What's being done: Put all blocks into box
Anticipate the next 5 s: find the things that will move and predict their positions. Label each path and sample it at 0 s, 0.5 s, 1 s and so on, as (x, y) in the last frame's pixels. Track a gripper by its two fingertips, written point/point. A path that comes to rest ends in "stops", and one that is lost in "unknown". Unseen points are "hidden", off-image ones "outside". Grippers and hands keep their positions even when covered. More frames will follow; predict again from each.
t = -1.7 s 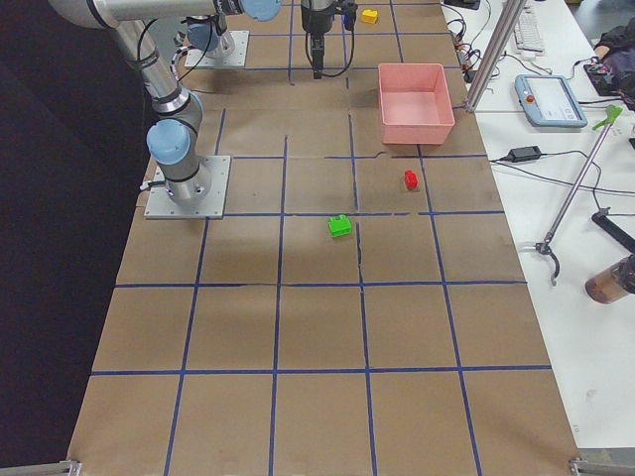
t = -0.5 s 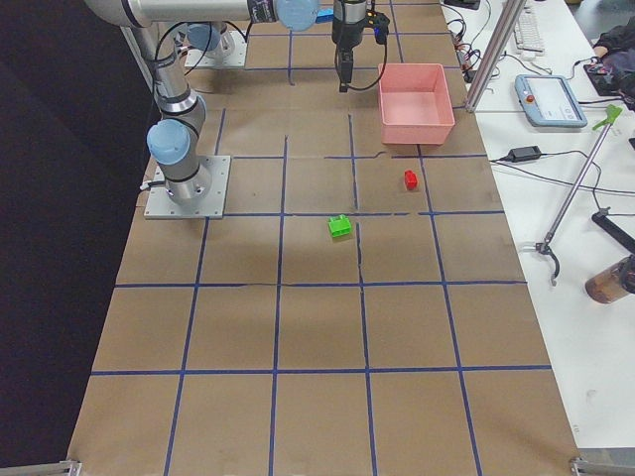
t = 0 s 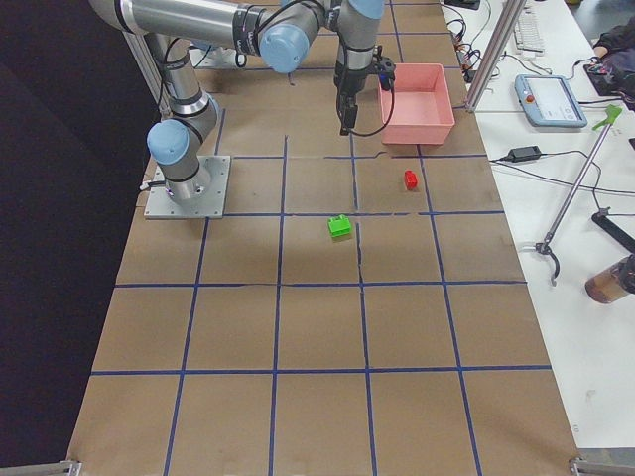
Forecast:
green block: (339, 226) (339, 226) (339, 226) (339, 226) (339, 226) (339, 226) (340, 226) (342, 225) (359, 213) (370, 192) (372, 154)
robot's left gripper: outside/(344, 1) outside outside outside/(335, 4) (333, 5)/(339, 14) (328, 11)/(334, 20) (324, 13)/(330, 22) (326, 15)/(330, 22) (327, 16)/(331, 21) (339, 15)/(345, 18) (370, 18)/(379, 19)
robot's right gripper: (341, 112)/(344, 135) (338, 158)/(349, 183) (343, 196)/(356, 220) (342, 208)/(351, 232) (339, 212)/(347, 236) (333, 213)/(342, 236) (334, 215)/(341, 235) (338, 218)/(344, 234) (356, 214)/(362, 231) (372, 185)/(374, 203) (373, 144)/(371, 160)

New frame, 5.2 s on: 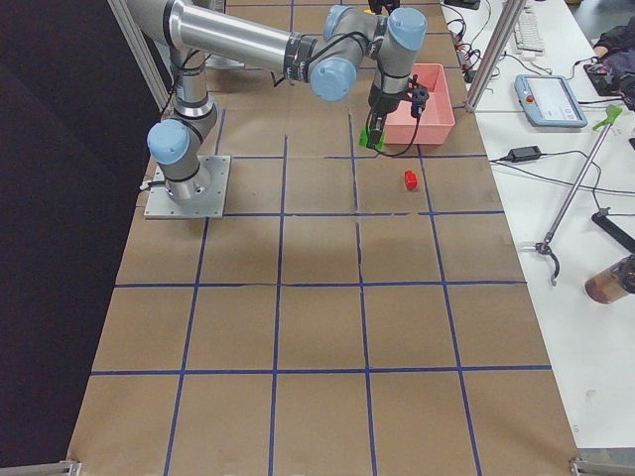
green block: (372, 138) (375, 134) (385, 131) (395, 128) (405, 125) (416, 105) (409, 114) (405, 119) (405, 119) hidden hidden
robot's left gripper: (383, 25)/(394, 26) (409, 56)/(423, 56) (410, 79)/(425, 79) (404, 75)/(425, 76) (395, 35)/(408, 42) (375, 10)/(377, 21) (369, 5)/(364, 16) (372, 9)/(365, 20) (374, 10)/(366, 21) stops
robot's right gripper: (373, 132)/(370, 148) (376, 129)/(373, 144) (377, 132)/(376, 147) (381, 134)/(380, 150) (402, 124)/(402, 138) (415, 98)/(417, 110) (407, 96)/(409, 107) (411, 89)/(414, 106) (415, 87)/(417, 104) (424, 113)/(426, 132) (419, 138)/(422, 159)

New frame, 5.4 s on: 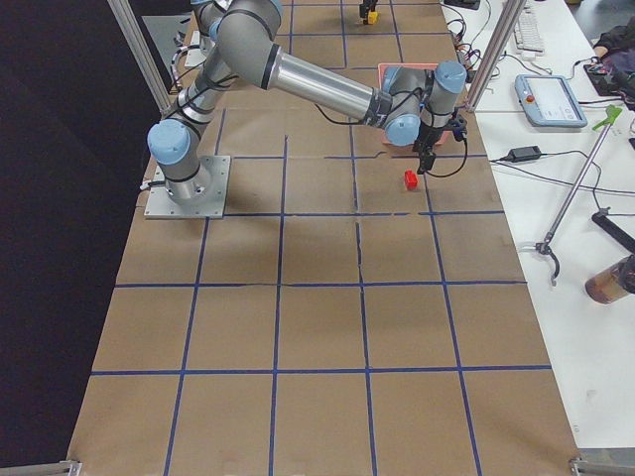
red block: (411, 179) (411, 179) (411, 179) (411, 179) (411, 179) (413, 179) (414, 179) (418, 176) (427, 161) (431, 139) (423, 116)
yellow block: (370, 17) (371, 15) (378, 18) (395, 37) (409, 55) (411, 70) (413, 86) (414, 89) hidden hidden hidden
robot's left gripper: (374, 15)/(367, 24) (373, 16)/(368, 23) (378, 15)/(376, 21) (389, 32)/(395, 37) (410, 59)/(422, 61) (410, 82)/(427, 86) (409, 61)/(423, 68) (398, 18)/(403, 32) outside/(362, 12) outside/(349, 4) outside/(345, 3)
robot's right gripper: (415, 153)/(420, 173) (414, 163)/(420, 183) (411, 168)/(418, 188) (409, 167)/(416, 188) (409, 172)/(414, 189) (410, 176)/(413, 186) (412, 178)/(414, 183) (415, 178)/(416, 181) (425, 168)/(426, 171) (432, 137)/(432, 140) (426, 105)/(425, 108)

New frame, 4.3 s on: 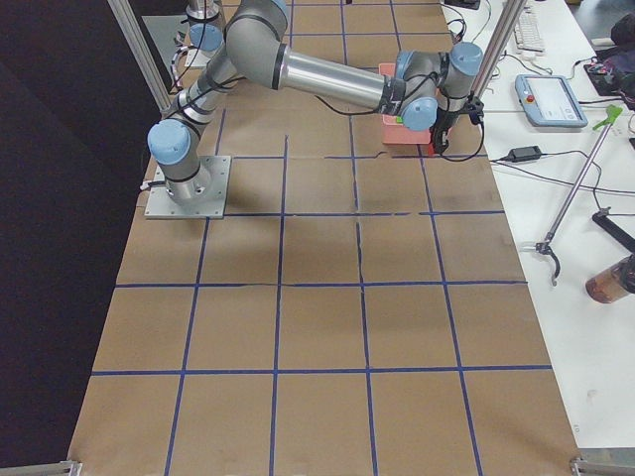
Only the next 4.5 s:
red block: (434, 147) (425, 123) (417, 100) (420, 113) (424, 118) stops
robot's right gripper: (431, 149)/(432, 152) (429, 112)/(428, 115) (418, 98)/(417, 101) (418, 90)/(414, 101) (419, 80)/(414, 98) (412, 88)/(412, 107) (383, 77)/(382, 96) (362, 67)/(360, 86) (356, 65)/(354, 85) (356, 65)/(354, 85)

